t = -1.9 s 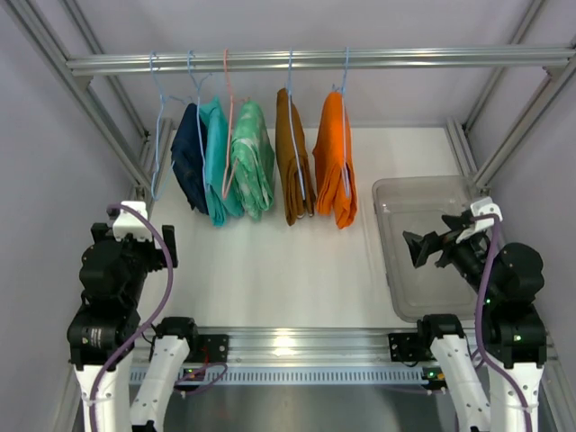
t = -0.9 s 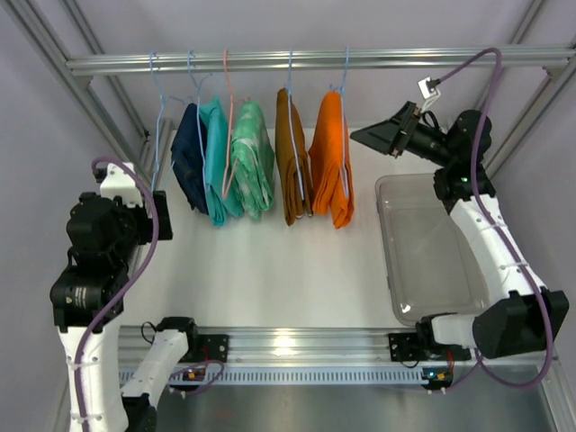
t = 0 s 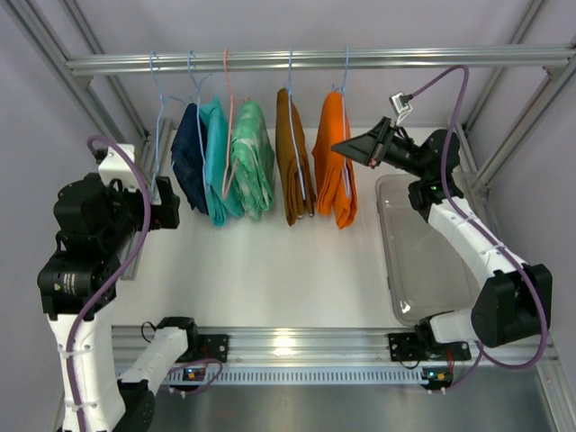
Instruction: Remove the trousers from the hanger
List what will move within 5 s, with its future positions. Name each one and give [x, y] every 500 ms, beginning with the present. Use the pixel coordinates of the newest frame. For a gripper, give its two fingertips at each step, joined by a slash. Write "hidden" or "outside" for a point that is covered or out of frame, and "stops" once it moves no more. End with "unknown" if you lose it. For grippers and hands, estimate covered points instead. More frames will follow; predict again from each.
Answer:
orange trousers: [335, 162] [334, 168] [337, 162] [342, 151] [349, 162] [352, 173] [354, 183] [354, 189] [354, 193] [351, 189] [346, 162]
light blue wire hanger: [345, 126] [345, 126] [349, 116] [357, 109] [370, 133] [370, 141] [370, 149] [366, 152] [363, 155] [360, 151] [359, 129]
robot's left gripper: [136, 196]/[178, 198] [145, 179]/[186, 181] [156, 158]/[195, 161] [176, 140]/[210, 145] [252, 114]/[265, 115] [335, 122]/[347, 130] [363, 137]/[373, 133] [377, 141]/[383, 136] [377, 146]/[378, 145] [371, 146]/[371, 146] [372, 118]/[372, 118]
robot's right gripper: [331, 147]/[331, 147] [332, 143]/[332, 143] [337, 134]/[337, 134] [342, 125]/[342, 125] [360, 158]/[360, 158] [357, 169]/[357, 169] [357, 167]/[358, 167] [353, 171]/[353, 171] [352, 173]/[360, 164] [387, 200]/[416, 179] [363, 212]/[389, 193]

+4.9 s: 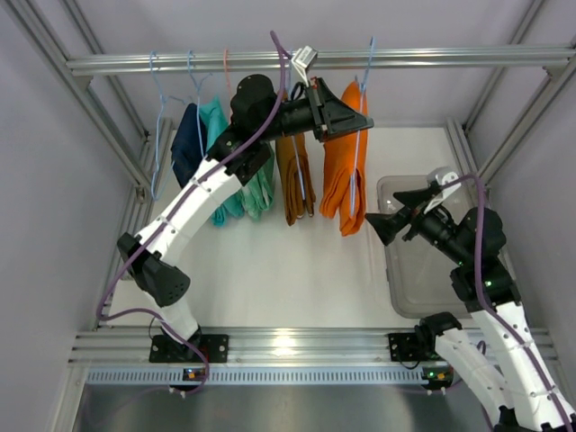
orange trousers: [346, 162] [348, 162] [351, 162] [356, 166] [365, 178] [384, 164] [433, 150] [480, 191] [505, 239] [489, 260] [472, 263]
light blue wire hanger: [359, 130] [360, 128] [361, 131] [360, 142] [357, 157] [355, 164] [355, 168] [351, 165] [343, 159] [335, 151] [333, 150]
robot's left gripper: [372, 121]/[372, 121] [373, 117]/[373, 117] [373, 120]/[373, 119] [377, 134]/[377, 134] [367, 157]/[367, 157] [360, 165]/[360, 165] [356, 170]/[356, 170] [349, 168]/[350, 168] [341, 162]/[342, 162] [334, 154]/[334, 154] [332, 152]/[332, 152]
robot's right gripper: [366, 213]/[393, 194] [344, 205]/[369, 188] [353, 193]/[375, 181] [363, 167]/[364, 166] [375, 155]/[377, 154] [393, 139]/[395, 138] [454, 119]/[457, 119] [557, 160]/[561, 159] [518, 211]/[521, 211] [515, 236]/[518, 236] [495, 240]/[498, 240]

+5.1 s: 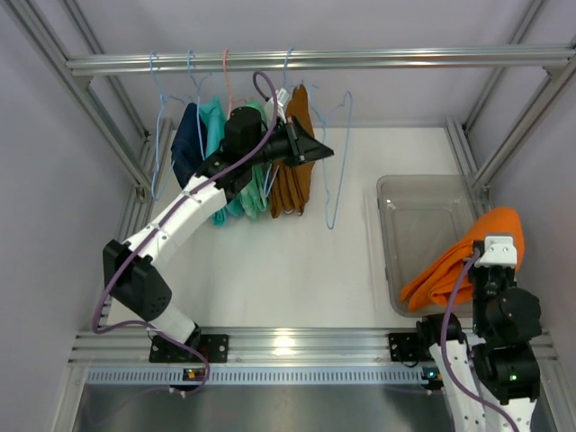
orange trousers: [467, 264] [432, 259] [425, 248] [426, 244] stops
light blue wire hanger: [332, 150] [332, 150] [333, 151] [349, 168] [355, 169] [359, 169] [366, 164] [371, 169] [383, 179] [438, 143] [472, 109]
robot's left gripper: [332, 152]/[332, 152] [331, 152]/[332, 152] [331, 153]/[331, 153] [345, 178]/[346, 178] [360, 185]/[360, 185] [366, 177]/[366, 177] [370, 177]/[370, 177] [356, 172]/[392, 180] [320, 129]/[356, 143] [299, 111]/[338, 127] [284, 108]/[321, 118]
robot's right gripper: [489, 239]/[492, 239] [455, 216]/[457, 216] [420, 197]/[456, 193] [423, 189]/[465, 182] [389, 204]/[402, 194] [357, 210]/[367, 200] [361, 197]/[362, 196] [373, 194]/[374, 193] [390, 196]/[390, 196] [448, 169]/[449, 168] [477, 121]/[478, 121]

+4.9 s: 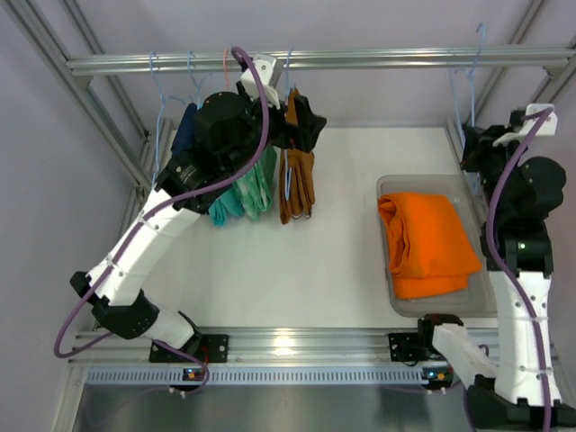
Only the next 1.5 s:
light blue wire hanger: [470, 110] [488, 102] [499, 106] [501, 117]
robot's left gripper: [287, 108]/[324, 119] [254, 107]/[290, 113] [221, 113]/[257, 115] [201, 133]/[236, 134]
robot's right gripper: [469, 126]/[470, 126] [505, 113]/[506, 113] [514, 125]/[515, 125] [496, 135]/[525, 133]

